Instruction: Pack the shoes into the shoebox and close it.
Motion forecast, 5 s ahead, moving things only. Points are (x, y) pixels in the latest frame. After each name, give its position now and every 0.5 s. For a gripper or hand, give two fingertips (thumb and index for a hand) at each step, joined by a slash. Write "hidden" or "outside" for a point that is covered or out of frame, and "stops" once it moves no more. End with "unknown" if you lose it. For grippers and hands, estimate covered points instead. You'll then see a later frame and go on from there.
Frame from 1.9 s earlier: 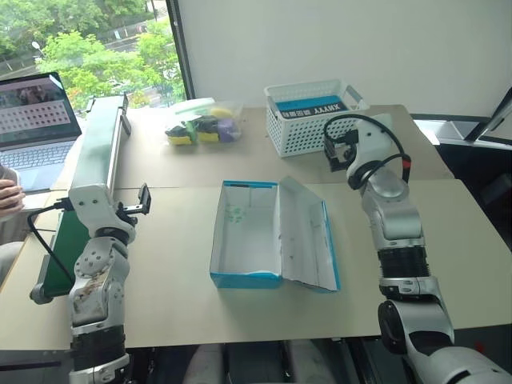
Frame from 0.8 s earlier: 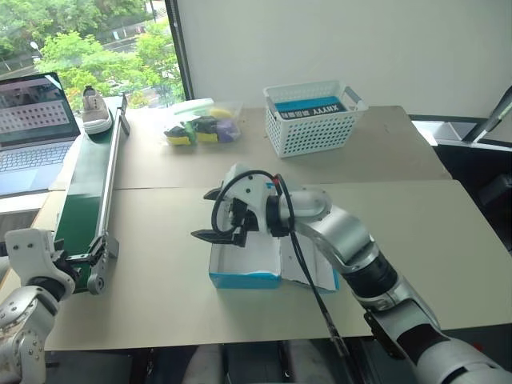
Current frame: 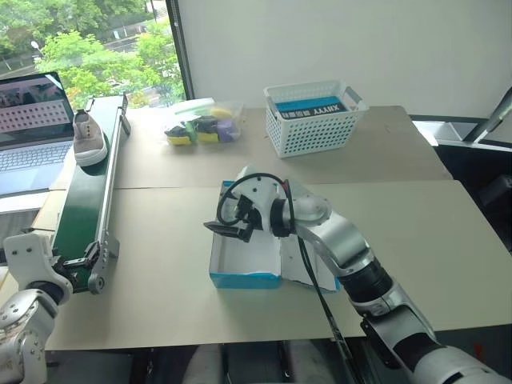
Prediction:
grey sneaker with white sole: (90, 139) (84, 162) (78, 187) (72, 213) (78, 213) (109, 157) (190, 162) (223, 161) (228, 154) (259, 157) (272, 192)
left gripper: (22, 246)/(62, 245) (21, 243)/(61, 241) (20, 246)/(61, 243) (32, 243)/(77, 241) (53, 233)/(94, 235) (86, 187)/(130, 189) (165, 191)/(203, 193) (197, 190)/(234, 192) (196, 190)/(234, 199) (196, 220)/(222, 240) (206, 225)/(222, 254)
right gripper: (203, 224)/(219, 195) (204, 220)/(221, 190) (205, 215)/(221, 186) (205, 211)/(223, 183) (207, 206)/(226, 181) (205, 190)/(230, 176) (213, 166)/(227, 164) (221, 150)/(228, 155) (230, 149)/(233, 153) (258, 153)/(261, 157) (271, 185)/(274, 189)

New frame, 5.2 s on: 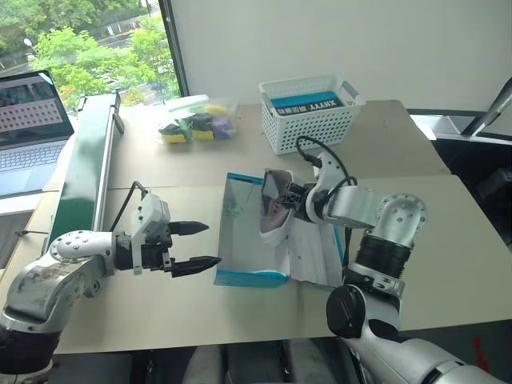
grey sneaker with white sole: (278, 206) (262, 214) (255, 227) (254, 235) (245, 238) stops
grey sneaker with white sole: hidden hidden hidden hidden hidden hidden (75, 98) (94, 110) (90, 127) (85, 147) (79, 171)
blue shoebox with hinged lid: (278, 232) (269, 235) (267, 241) (269, 242) (261, 245) stops
left gripper: (210, 227)/(222, 259) (214, 223)/(226, 255) (213, 221)/(226, 252) (211, 217)/(225, 247) (173, 215)/(195, 238) (96, 226)/(128, 237) (19, 238)/(61, 235) (18, 243)/(59, 240) (17, 254)/(59, 252) (18, 254)/(60, 252) (22, 248)/(64, 245)
right gripper: (277, 198)/(279, 202) (261, 206)/(263, 209) (248, 219)/(251, 222) (244, 215)/(248, 217) (236, 195)/(242, 194) (220, 214)/(230, 198) (203, 232)/(218, 202) (203, 229)/(220, 201) (202, 226)/(218, 198) (201, 222)/(218, 195) (203, 217)/(221, 191)
human hand: outside outside outside outside outside outside (60, 86)/(66, 94) (29, 129)/(42, 131) outside outside outside

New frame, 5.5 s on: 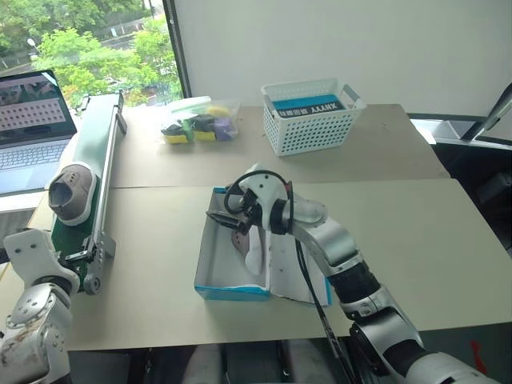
grey sneaker with white sole: (73, 194) (68, 211) (63, 226) (111, 206) (194, 170) (216, 168) (231, 170) (245, 170) (252, 168) (249, 168) (246, 182)
left gripper: (26, 241)/(68, 238) (33, 240)/(74, 239) (39, 239)/(80, 240) (91, 215)/(131, 216) (174, 182)/(212, 183) (196, 180)/(233, 181) (210, 181)/(245, 184) (223, 180)/(256, 188) (230, 177)/(264, 186) (218, 187)/(265, 194) (205, 209)/(245, 224)
right gripper: (206, 213)/(224, 187) (208, 211)/(227, 186) (211, 211)/(230, 186) (212, 193)/(227, 178) (216, 163)/(227, 161) (224, 157)/(235, 157) (227, 163)/(236, 167) (235, 171)/(241, 175) (243, 170)/(247, 174) (241, 168)/(245, 173) (240, 181)/(244, 185)

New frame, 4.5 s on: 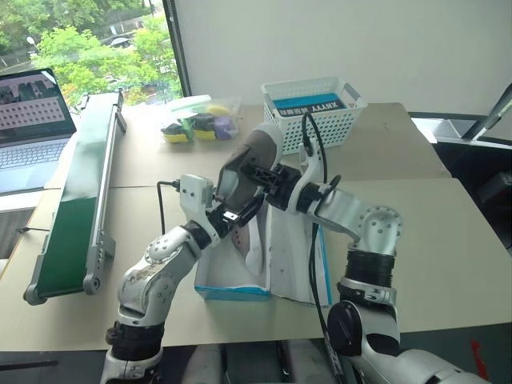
grey sneaker with white sole: (249, 238) (248, 238) (247, 238) (246, 238) (245, 239) (241, 241) (237, 240) (240, 229) (243, 229) stops
grey sneaker with white sole: (249, 168) (246, 182) (242, 198) (241, 218) (231, 241) (219, 252) (214, 254) (219, 246) (224, 243) (221, 244) (226, 241)
blue shoebox with hinged lid: (262, 245) (262, 245) (261, 245) (261, 245) (260, 245) (254, 247) (249, 246) (253, 235) (257, 234) (255, 234) (257, 230)
left gripper: (218, 187)/(265, 194) (205, 209)/(245, 224) (194, 230)/(223, 253) (185, 245)/(205, 276) (188, 243)/(206, 276) (189, 244)/(207, 277) (189, 244)/(208, 277) (188, 240)/(207, 273) (191, 232)/(208, 264) (194, 228)/(209, 259) (196, 225)/(210, 257)
right gripper: (241, 168)/(245, 173) (240, 181)/(244, 185) (239, 196)/(243, 199) (238, 215)/(242, 217) (223, 240)/(227, 242) (212, 251)/(215, 253) (207, 243)/(211, 247) (216, 209)/(223, 212) (277, 251)/(286, 247) (296, 320)/(302, 313) (290, 288)/(296, 284)

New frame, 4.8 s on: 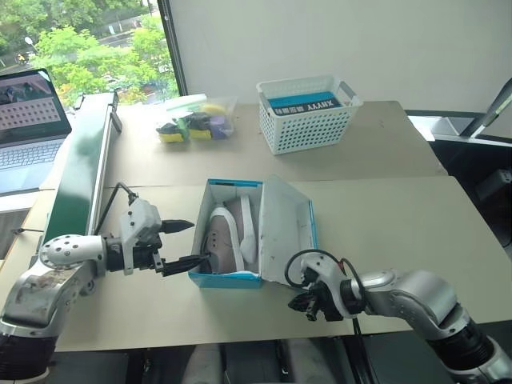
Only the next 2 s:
blue shoebox with hinged lid: (256, 234) (258, 226) (262, 219) (254, 216) (238, 225)
left gripper: (195, 225)/(210, 256) (197, 225)/(210, 258) (197, 217)/(211, 250) (188, 215)/(205, 246) (175, 228)/(197, 256)
right gripper: (288, 305)/(294, 300) (294, 263)/(299, 259) (318, 233)/(323, 231) (293, 210)/(299, 208) (215, 198)/(221, 195)

